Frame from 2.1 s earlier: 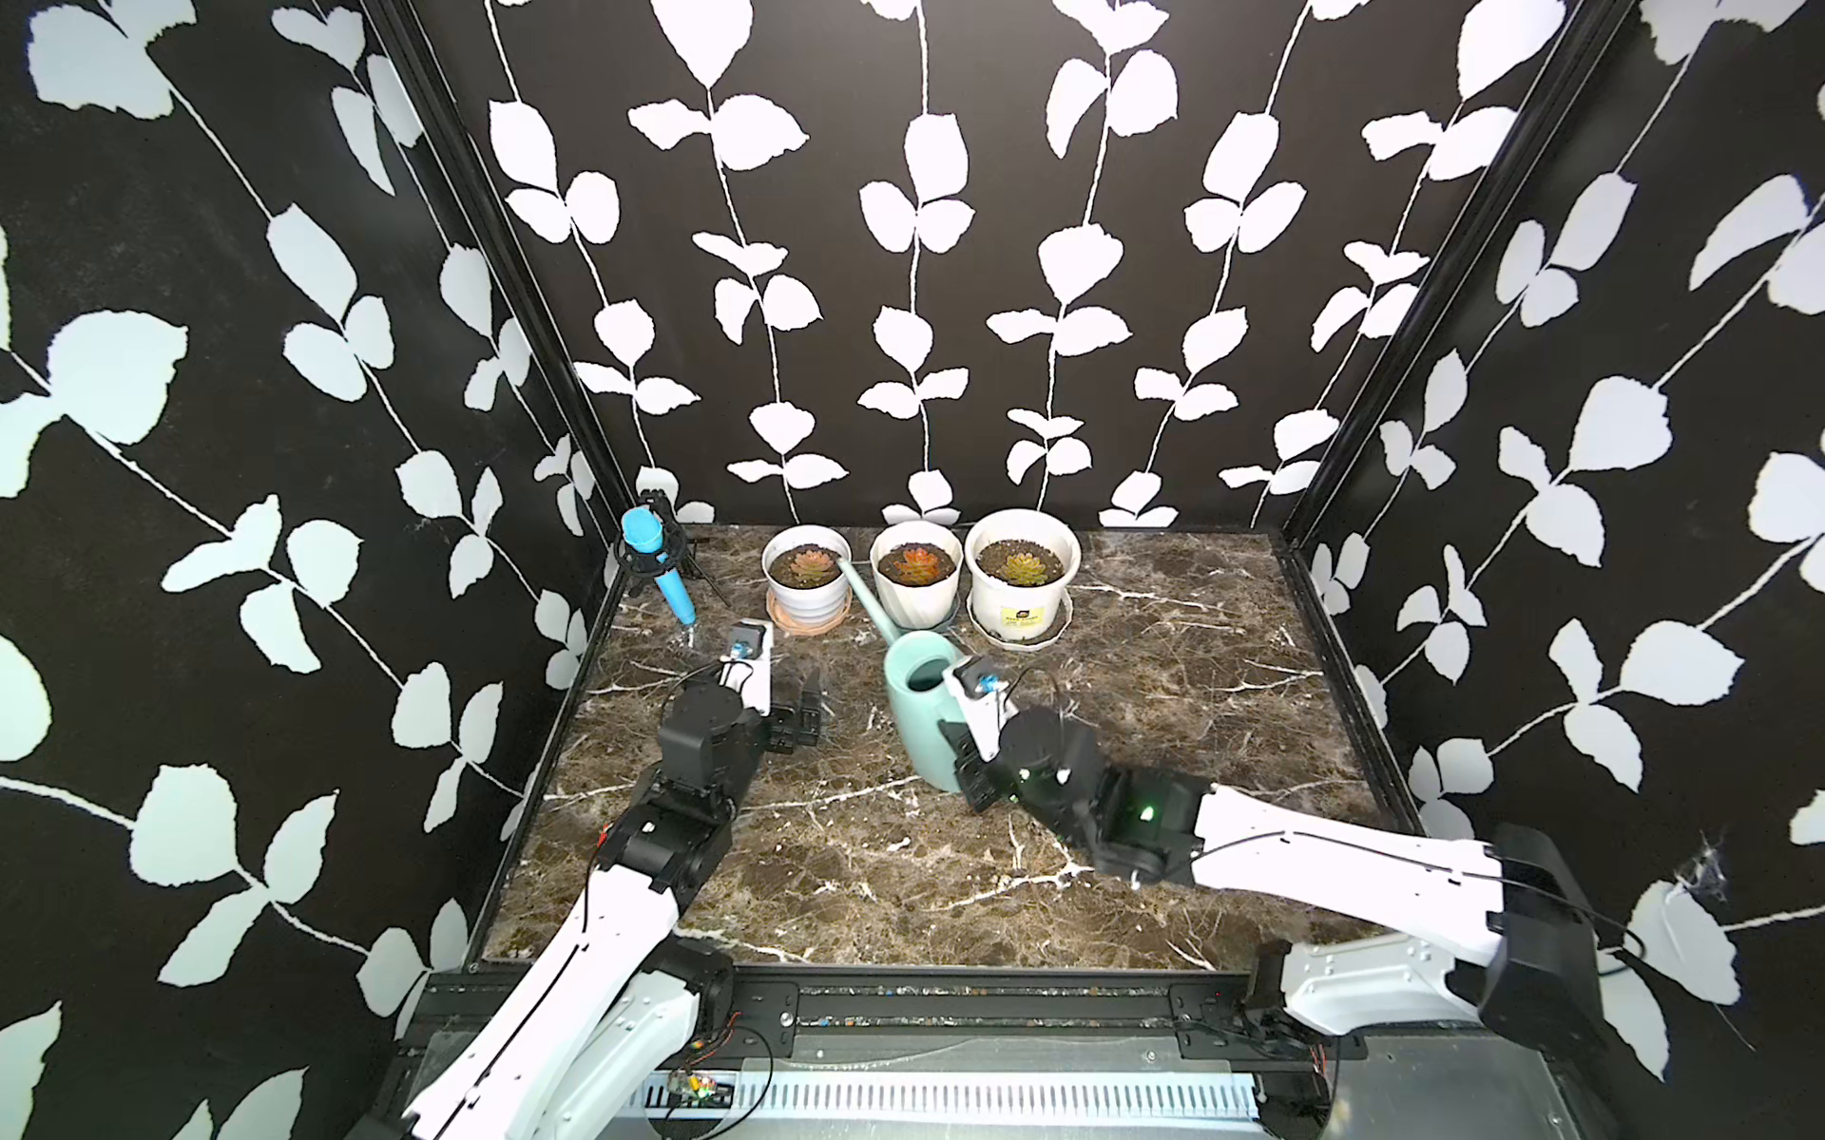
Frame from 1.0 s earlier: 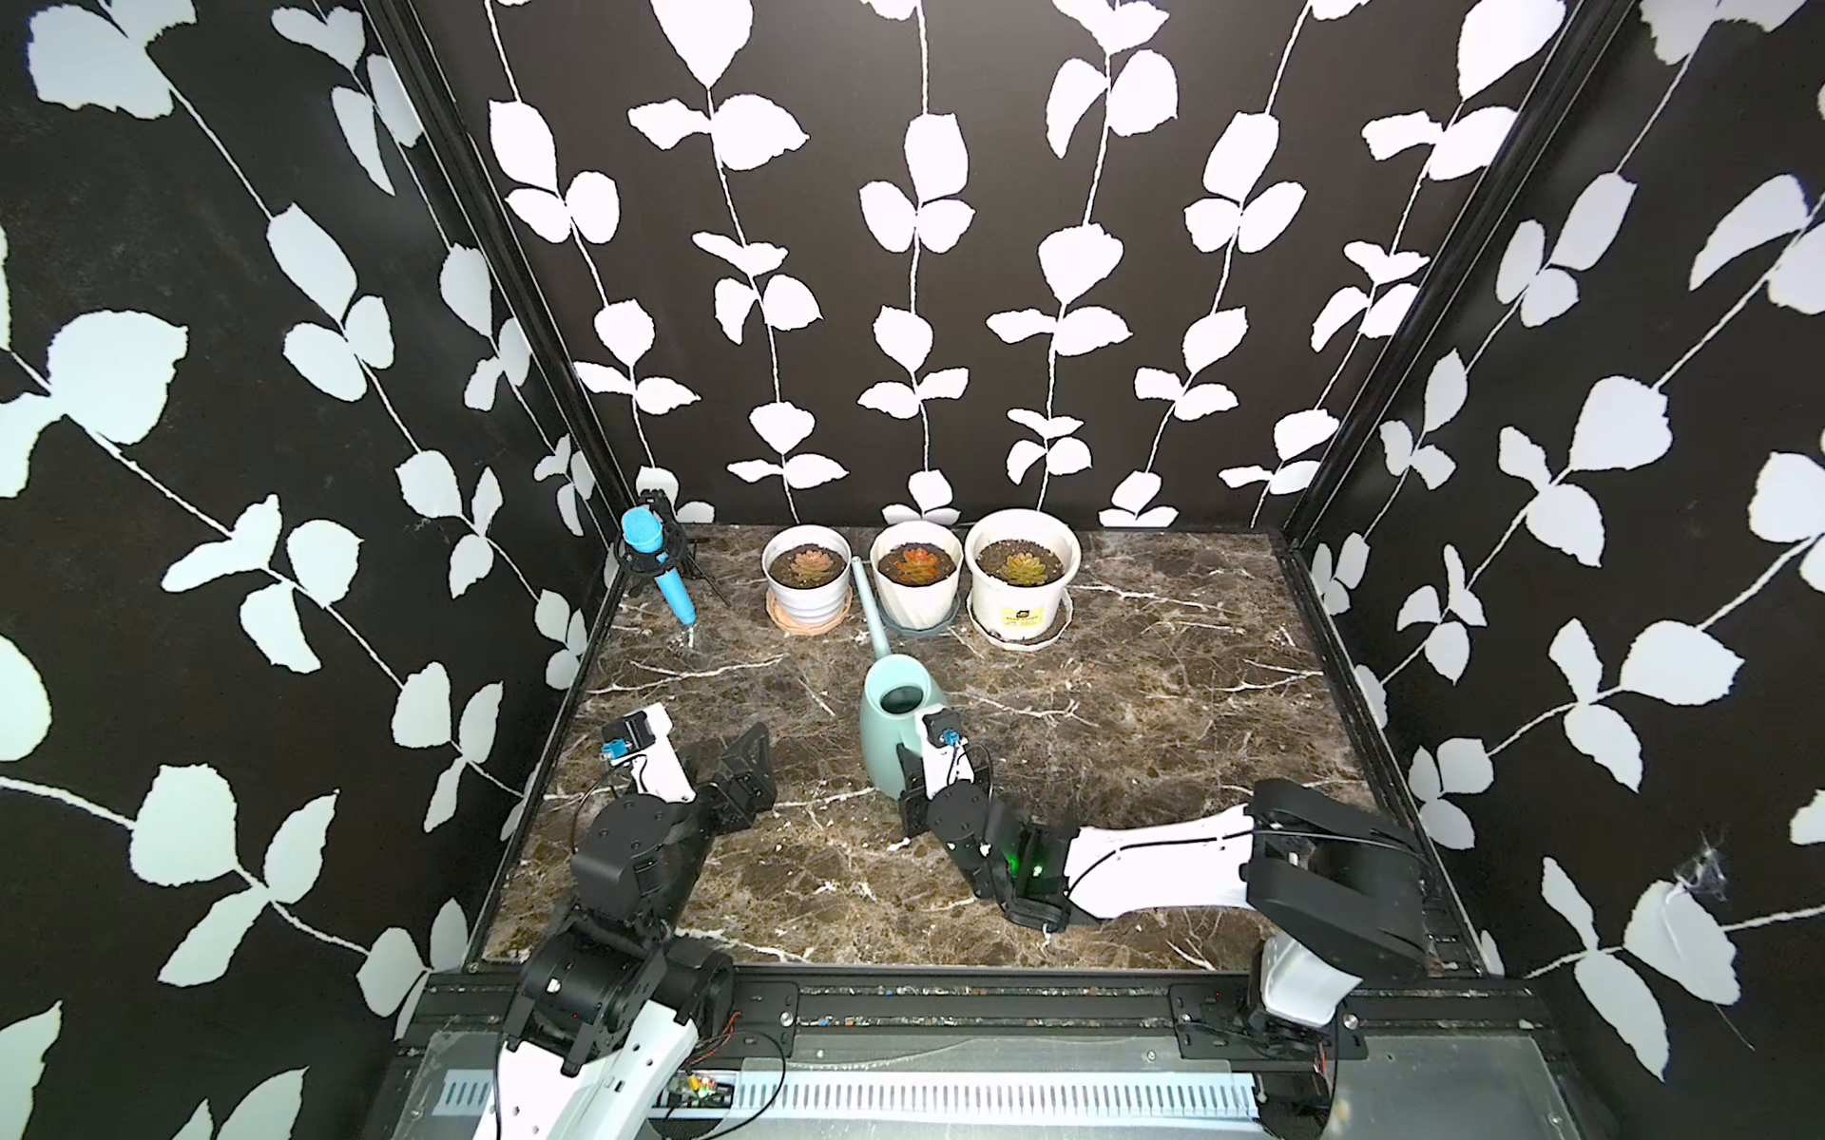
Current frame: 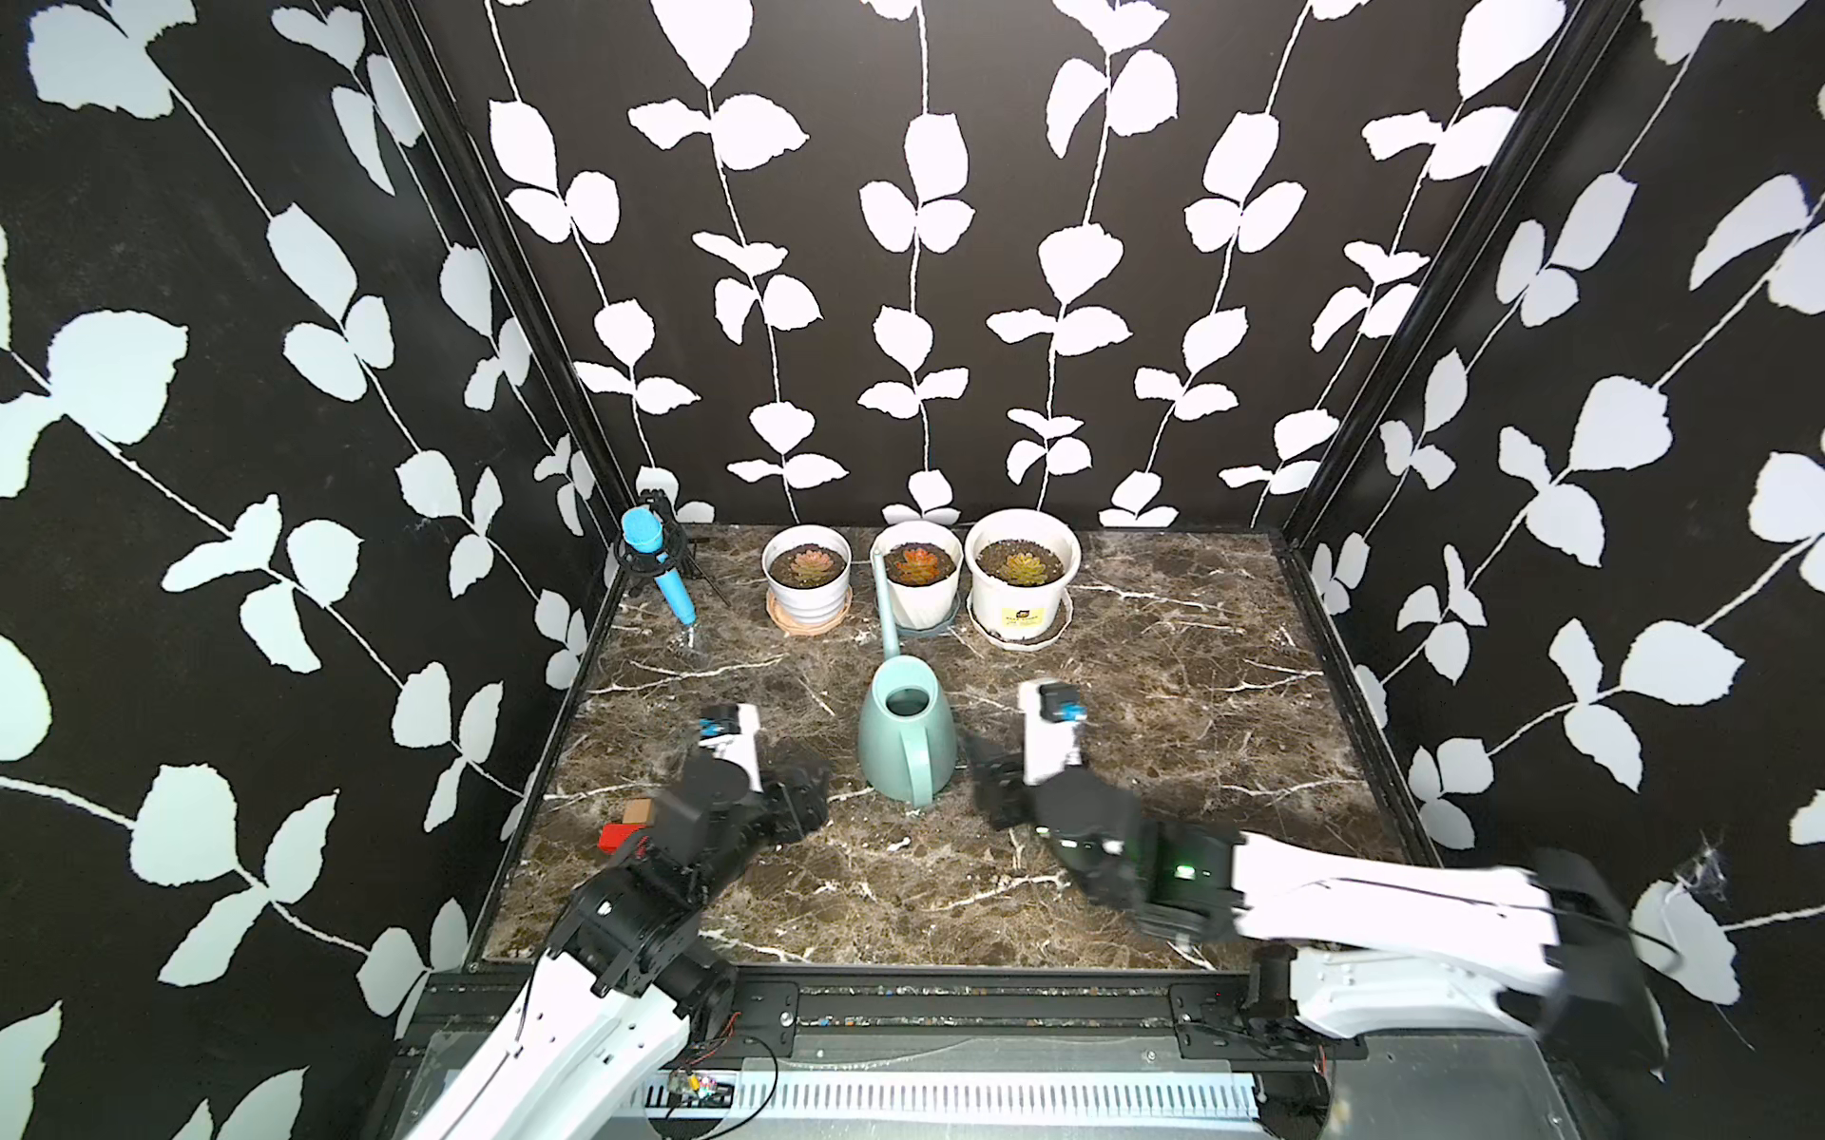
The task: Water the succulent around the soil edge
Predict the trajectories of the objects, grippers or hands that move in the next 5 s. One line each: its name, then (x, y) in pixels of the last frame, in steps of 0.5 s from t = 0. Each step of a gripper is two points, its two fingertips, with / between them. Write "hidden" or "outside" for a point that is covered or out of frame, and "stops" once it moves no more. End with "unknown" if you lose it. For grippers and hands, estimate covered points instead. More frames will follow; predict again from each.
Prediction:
mint green watering can: (907, 715) (907, 715) (907, 715) (907, 715) (905, 711) (899, 702) (896, 698) (898, 695) (896, 695) (888, 696) (867, 701)
robot's left gripper: (780, 776)/(829, 765) (871, 767)/(925, 763) (902, 776)/(940, 769) (840, 778)/(879, 765) (889, 782)/(938, 778) (908, 787)/(946, 788) (863, 777)/(896, 775) (847, 766)/(902, 762) (876, 750)/(925, 750) (877, 745)/(903, 743) (875, 740)/(892, 739)
robot's right gripper: (968, 734)/(1010, 725) (1098, 745)/(1138, 741) (1124, 747)/(1155, 745) (1134, 751)/(1164, 750) (1134, 754)/(1166, 753) (1139, 754)/(1172, 753) (1139, 754)/(1171, 753) (1129, 758)/(1163, 756) stops

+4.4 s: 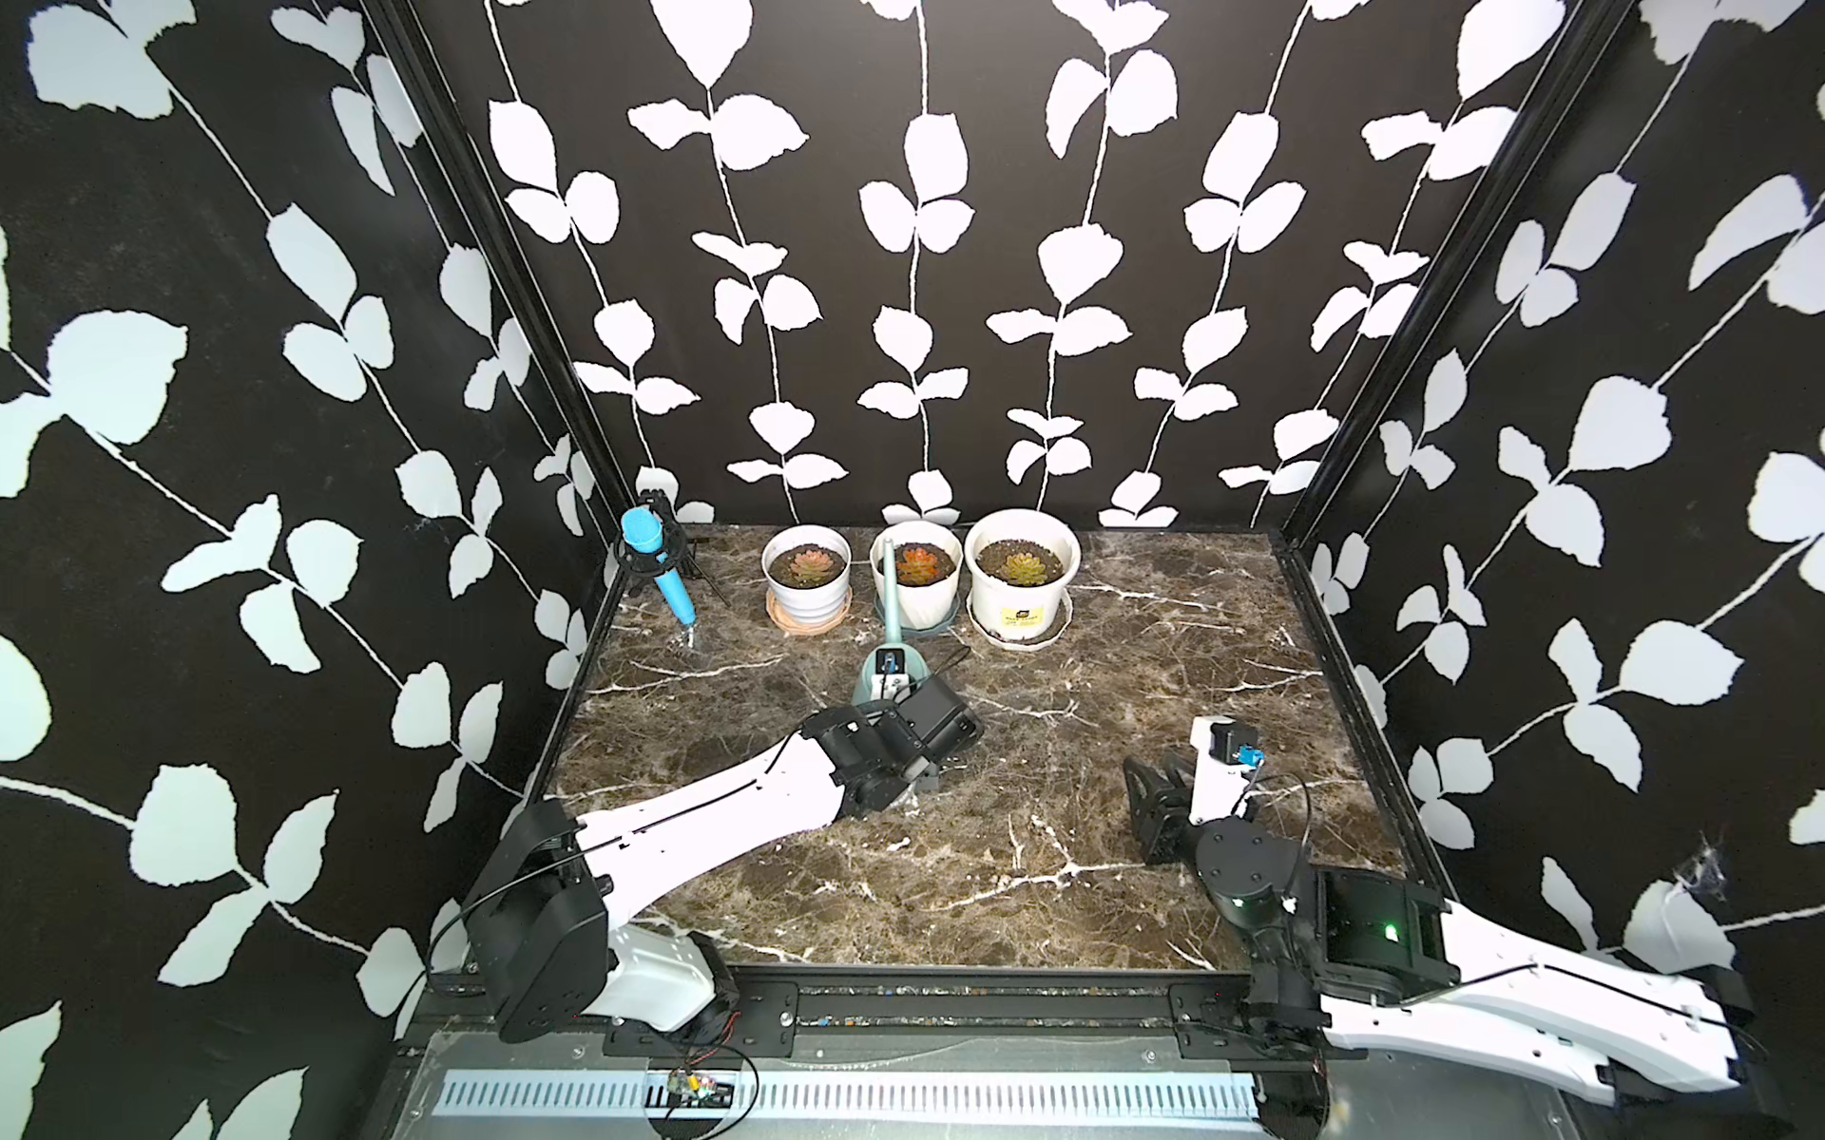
mint green watering can: (893, 695) (871, 700) (850, 704) (821, 713) (784, 727) (757, 744) (763, 724) (758, 719) (756, 697) (806, 688) (800, 685)
robot's left gripper: (880, 746)/(910, 745) (876, 740)/(892, 739) (837, 740)/(853, 739) (757, 727)/(775, 726) (719, 720)/(738, 720) (697, 739)/(715, 738) (715, 713)/(733, 714) (707, 704)/(723, 704) (700, 685)/(717, 685) stops
robot's right gripper: (1125, 759)/(1159, 757) (1116, 760)/(1151, 758) (1122, 759)/(1155, 756) (1128, 760)/(1160, 757) (1151, 757)/(1182, 755) (1167, 760)/(1198, 758) stops

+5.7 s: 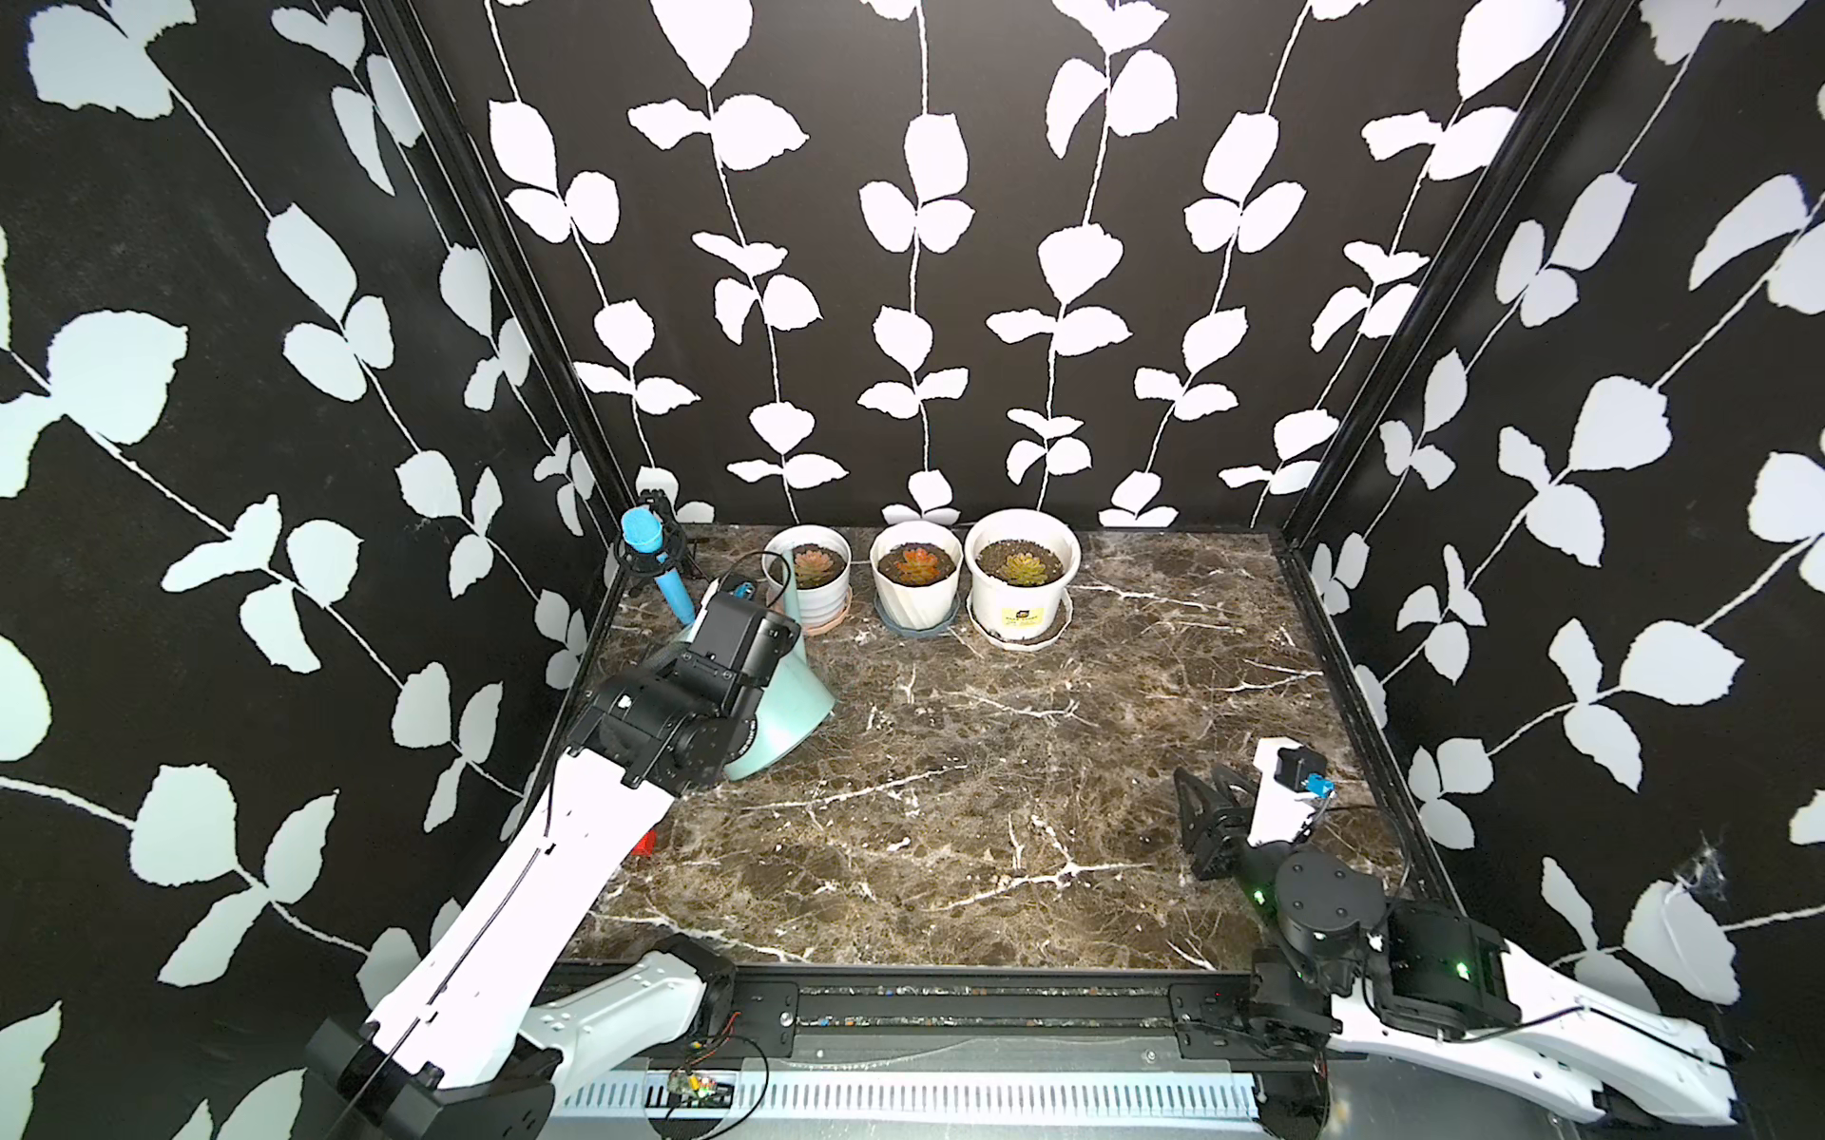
mint green watering can: (764, 693) (805, 680) (846, 679) (898, 702) (947, 732) (961, 761) (998, 790) (1037, 809) stops
robot's left gripper: (672, 670)/(672, 670) (700, 690)/(701, 690) (788, 693)/(788, 693) (869, 731)/(869, 731) (879, 762)/(879, 762) (895, 790)/(895, 790) (940, 816)/(940, 816) (938, 818)/(948, 822) (931, 804)/(989, 829) (878, 785)/(980, 824) (1031, 819)/(1112, 921)
robot's right gripper: (1177, 768)/(1209, 766) (1172, 770)/(1204, 768) (1168, 769)/(1200, 765) (1159, 773)/(1191, 767) (1145, 775)/(1179, 766) (1116, 776)/(1154, 764) (1041, 766)/(1093, 750) (1111, 759)/(1161, 757) (1116, 766)/(1166, 768) (1117, 777)/(1171, 777) (1116, 791)/(1166, 789)

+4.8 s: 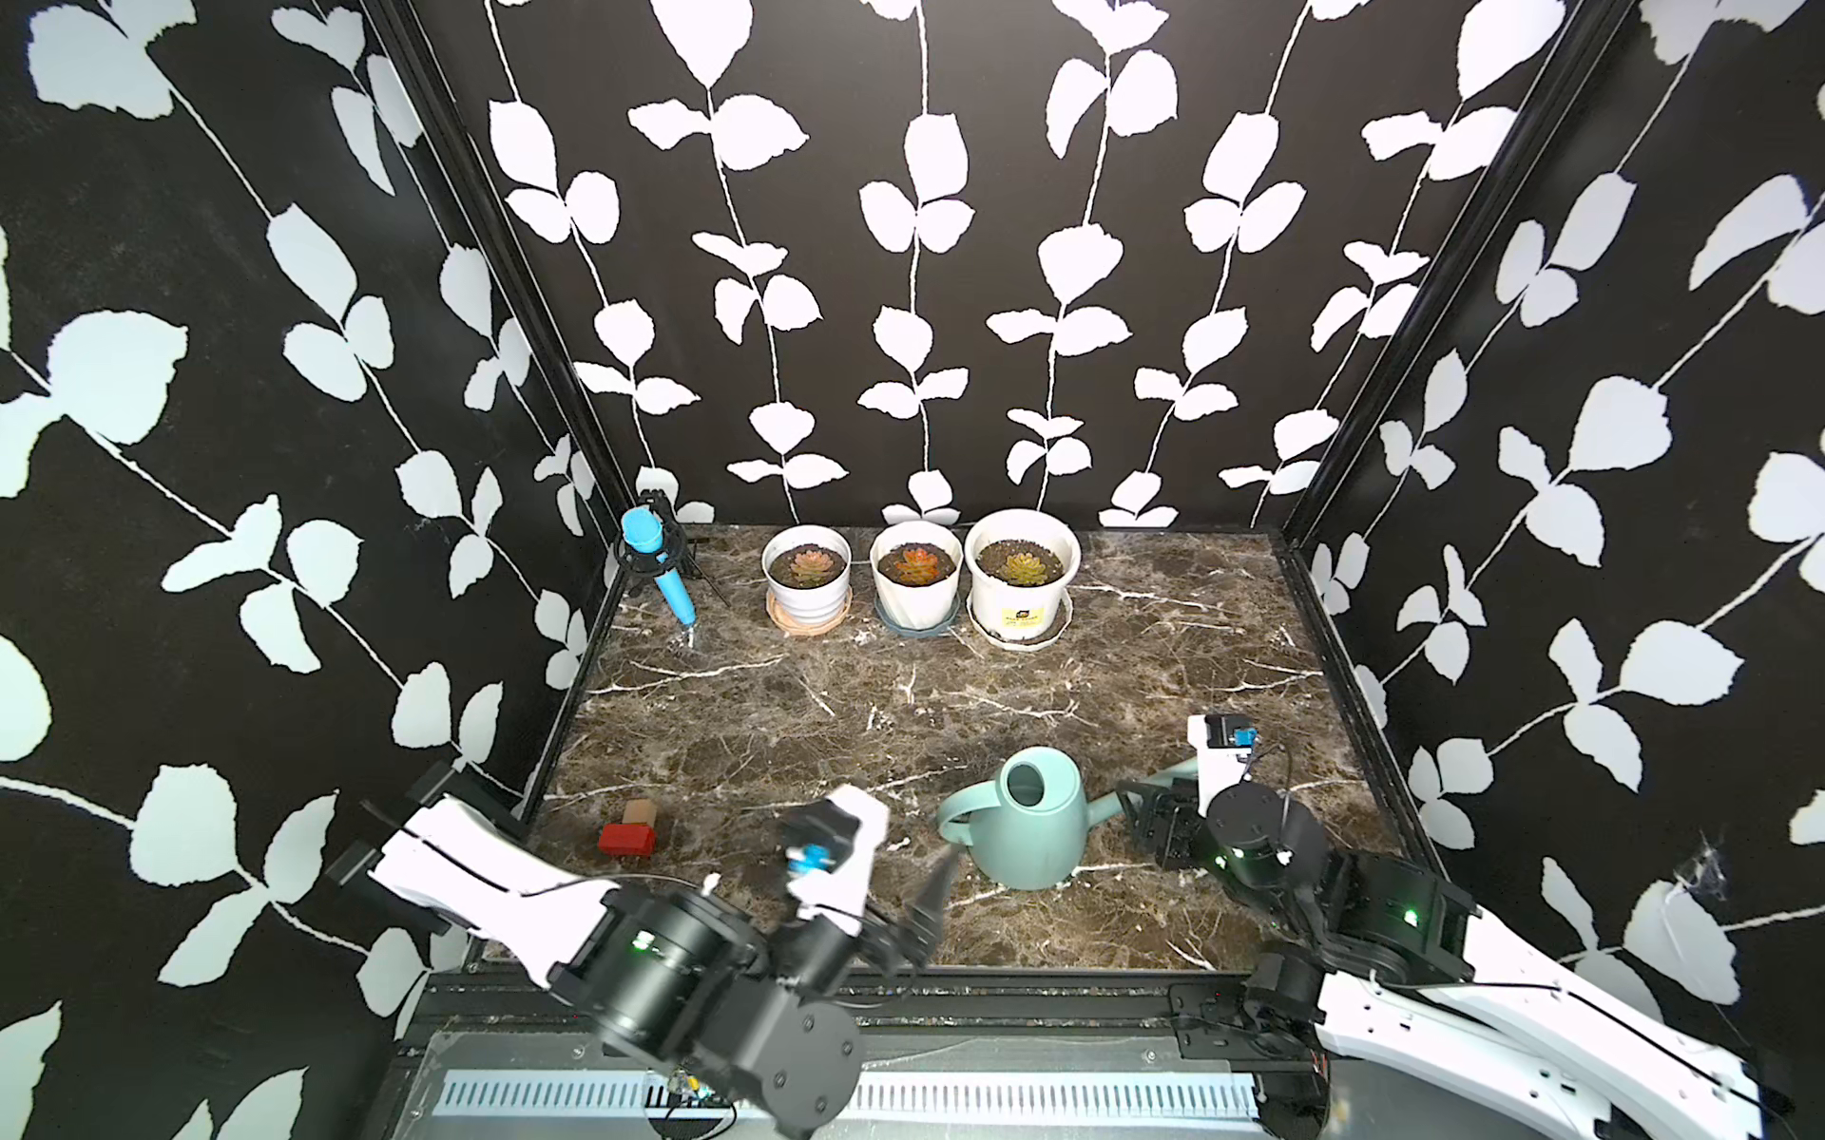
mint green watering can: (1044, 812) (1044, 812) (1044, 812) (1044, 812) (1044, 812) (1044, 812) (1044, 812) (1041, 808) (1031, 794) (1011, 776) (931, 758)
robot's left gripper: (874, 789)/(963, 843) (1020, 766)/(1081, 864) (897, 843)/(945, 908) (888, 835)/(939, 895) (913, 816)/(955, 865) (934, 797)/(971, 850) (965, 801)/(992, 847) (967, 814)/(987, 847) (949, 816)/(960, 833) (947, 817)/(955, 828) (919, 800)/(929, 811)
robot's right gripper: (1119, 783)/(1170, 782) (1135, 784)/(1183, 784) (1149, 789)/(1198, 789) stops

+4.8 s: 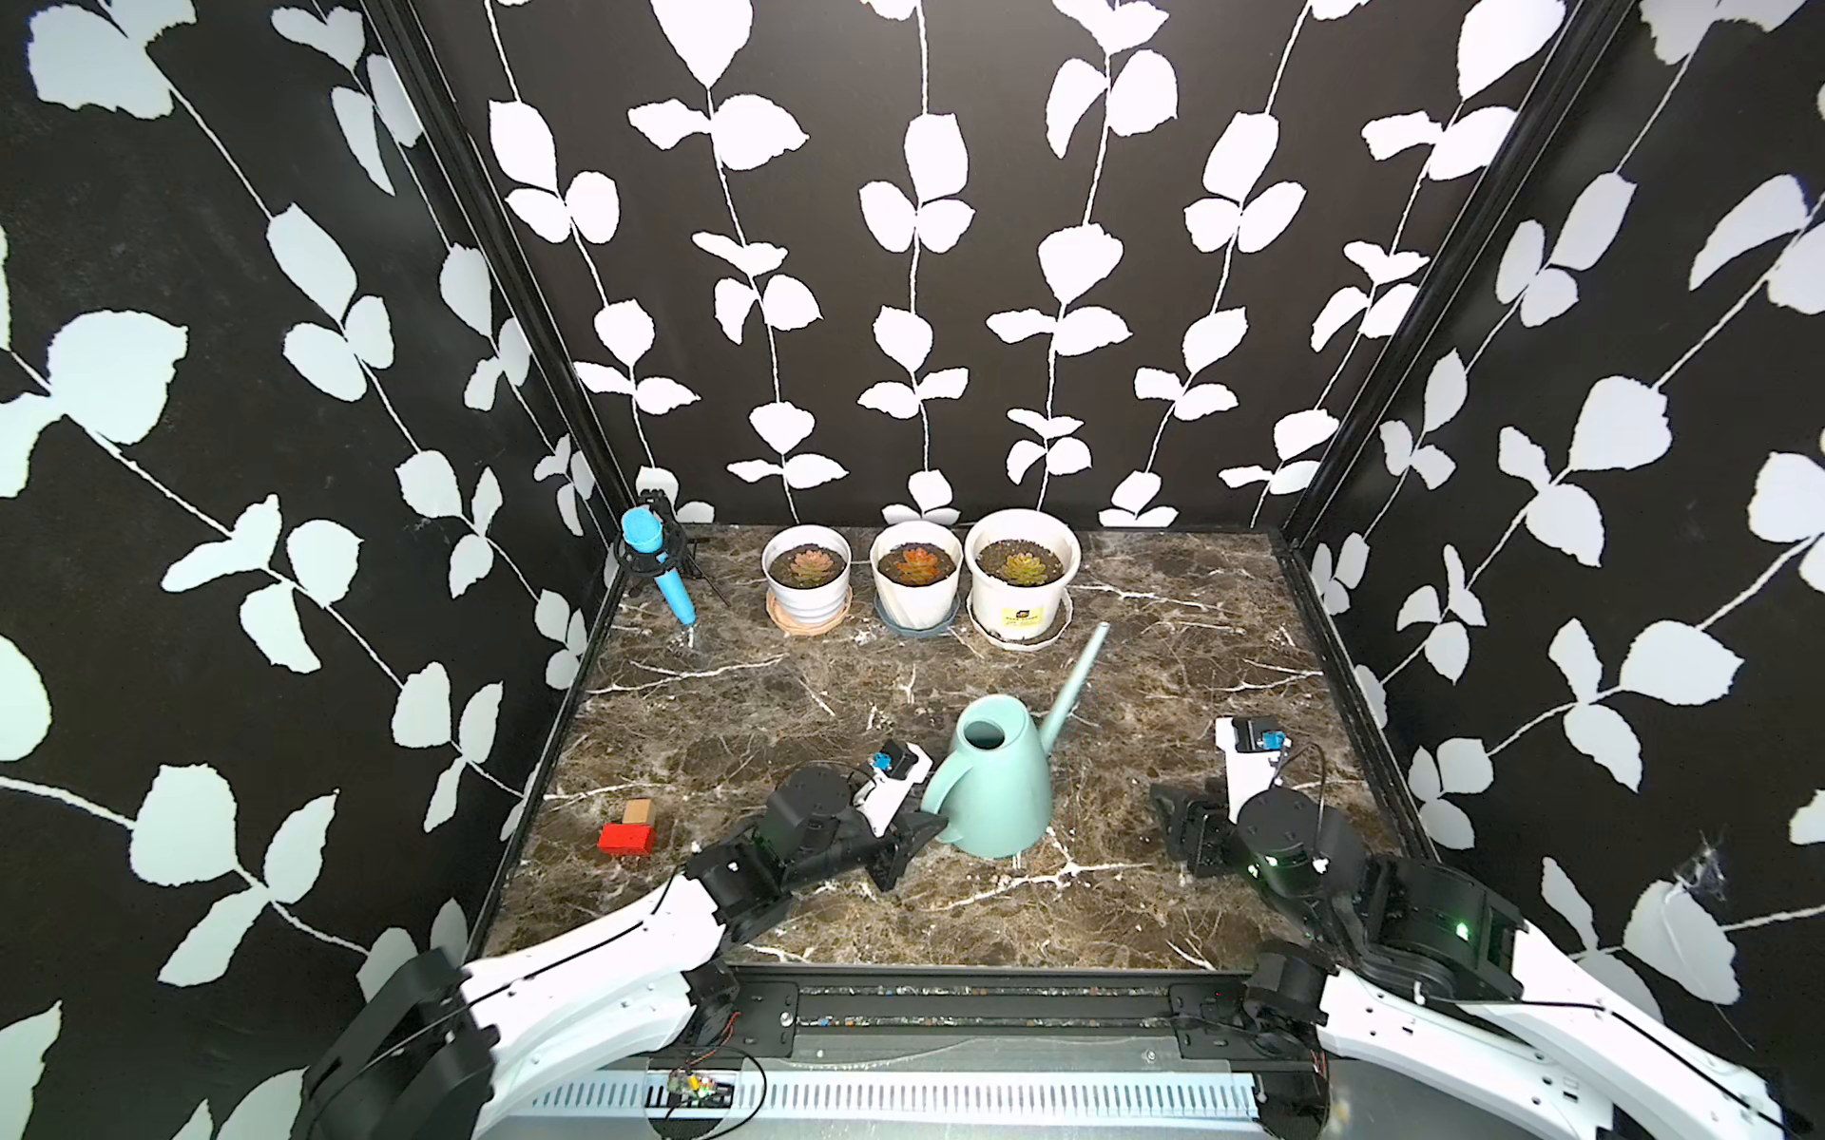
mint green watering can: (1001, 767) (852, 748) (744, 735) (725, 734) (771, 743) (903, 753) (876, 756) (848, 760) (852, 773) (870, 782) (870, 788)
robot's left gripper: (937, 810)/(946, 820) (880, 793)/(890, 802) (836, 778)/(841, 782) (819, 783)/(822, 785) (849, 798)/(852, 800) (979, 824)/(981, 826) (949, 848)/(950, 851) (913, 831)/(915, 834) (926, 853)/(927, 856) (933, 872)/(935, 875) (935, 875)/(936, 878)
robot's right gripper: (1153, 785)/(1203, 782) (1153, 782)/(1204, 778) (1148, 774)/(1200, 767) (1141, 770)/(1194, 761) (1136, 770)/(1188, 760) (1122, 773)/(1173, 760) (1113, 772)/(1164, 759) (1090, 769)/(1143, 753) (983, 765)/(1038, 740) (902, 693)/(965, 677) (897, 717)/(959, 704)

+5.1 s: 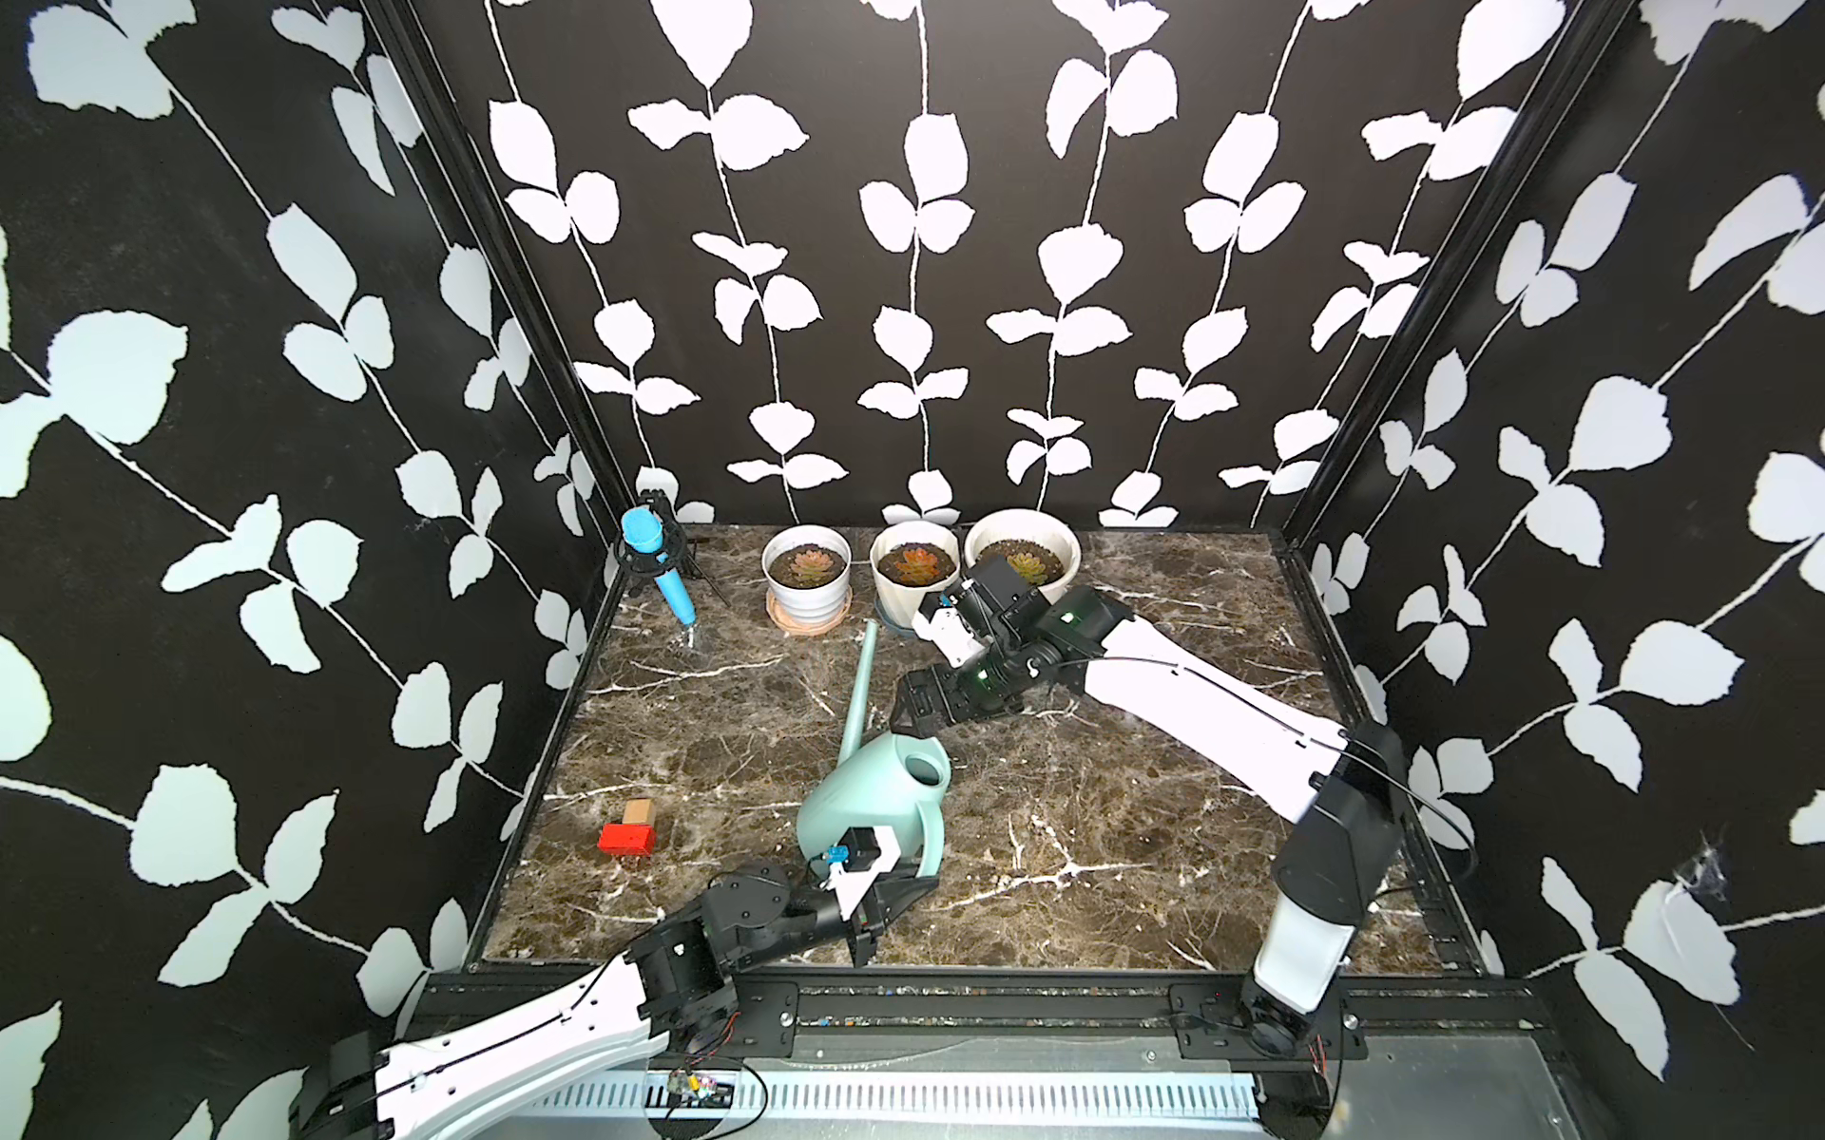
mint green watering can: (870, 789) (870, 789) (870, 792) (867, 792) (867, 801) (913, 781) (947, 767) (947, 767) (947, 767) (947, 767) (913, 742)
robot's left gripper: (935, 876)/(936, 880) (935, 877)/(937, 880) (934, 878)/(936, 882) (932, 873)/(935, 881) (920, 848)/(939, 890) (895, 821)/(939, 887) (878, 803)/(932, 856) (921, 815)/(976, 874) (847, 809)/(847, 809) (843, 830)/(843, 830) (836, 830)/(850, 831)
robot's right gripper: (894, 726)/(955, 714) (897, 755)/(954, 745) (888, 775)/(948, 765) (875, 772)/(936, 767) (876, 784)/(936, 771) (917, 770)/(981, 748) (916, 751)/(988, 727) (967, 709)/(1039, 711) (1082, 780)/(1082, 780) (995, 815)/(995, 815) (896, 775)/(896, 775)

